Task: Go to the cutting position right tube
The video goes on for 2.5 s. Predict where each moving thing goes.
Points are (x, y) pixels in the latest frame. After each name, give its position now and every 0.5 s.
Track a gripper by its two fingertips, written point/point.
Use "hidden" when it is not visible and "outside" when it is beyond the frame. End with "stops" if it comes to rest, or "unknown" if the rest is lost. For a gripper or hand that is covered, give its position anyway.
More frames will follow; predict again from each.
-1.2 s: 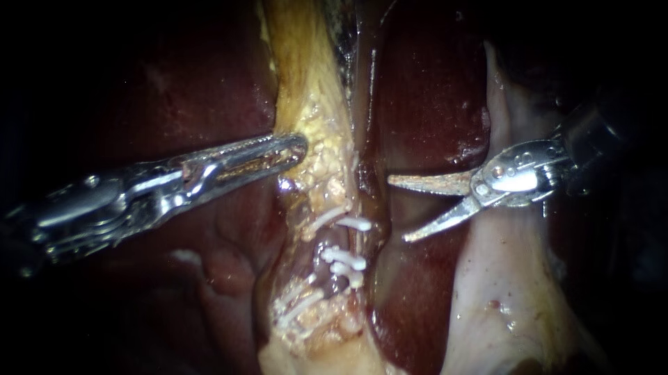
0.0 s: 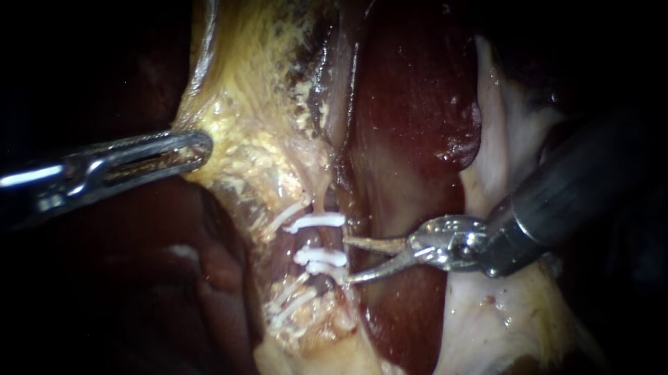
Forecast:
right gripper: (345, 240)/(348, 279) (335, 240)/(331, 274) (324, 240)/(314, 268) (314, 241)/(301, 265) (307, 243)/(293, 268) (303, 244)/(288, 269)

